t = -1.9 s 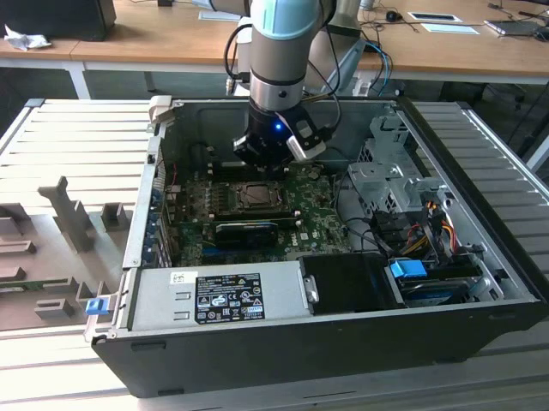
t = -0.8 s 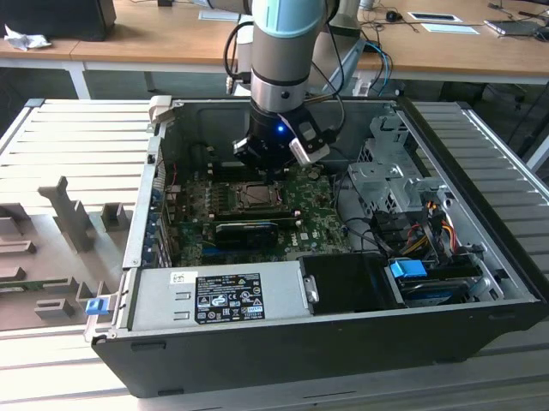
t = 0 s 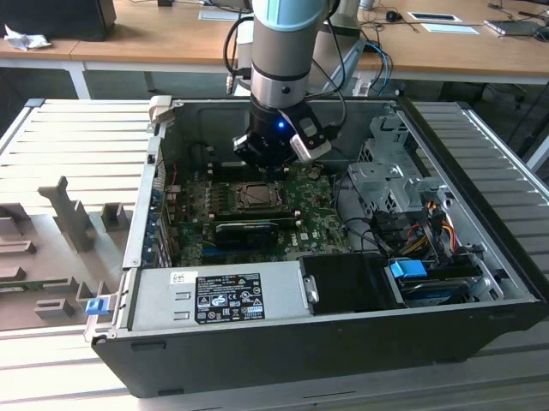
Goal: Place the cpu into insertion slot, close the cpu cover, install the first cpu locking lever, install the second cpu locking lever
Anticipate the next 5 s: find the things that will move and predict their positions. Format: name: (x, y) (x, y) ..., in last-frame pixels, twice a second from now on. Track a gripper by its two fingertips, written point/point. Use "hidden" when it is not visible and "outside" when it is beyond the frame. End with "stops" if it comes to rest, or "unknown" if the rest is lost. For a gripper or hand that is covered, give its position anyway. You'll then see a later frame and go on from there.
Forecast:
gripper: (270, 187)/(270, 187) (270, 188)/(270, 188) (271, 192)/(271, 192) (272, 191)/(271, 191) (272, 190)/(271, 190) (273, 196)/(272, 196) (273, 199)/(273, 199) (273, 201)/(273, 201) stops

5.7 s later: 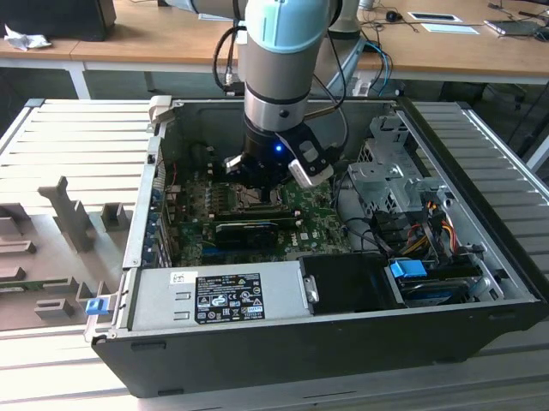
gripper: (267, 206)/(266, 206) (252, 210)/(251, 210) (250, 215)/(250, 215) (250, 215)/(250, 216) (249, 215)/(249, 215) (247, 214)/(247, 214) (247, 214)/(247, 214) (246, 214)/(245, 214) (245, 214)/(245, 214) (242, 215)/(242, 215) (240, 216)/(240, 216)

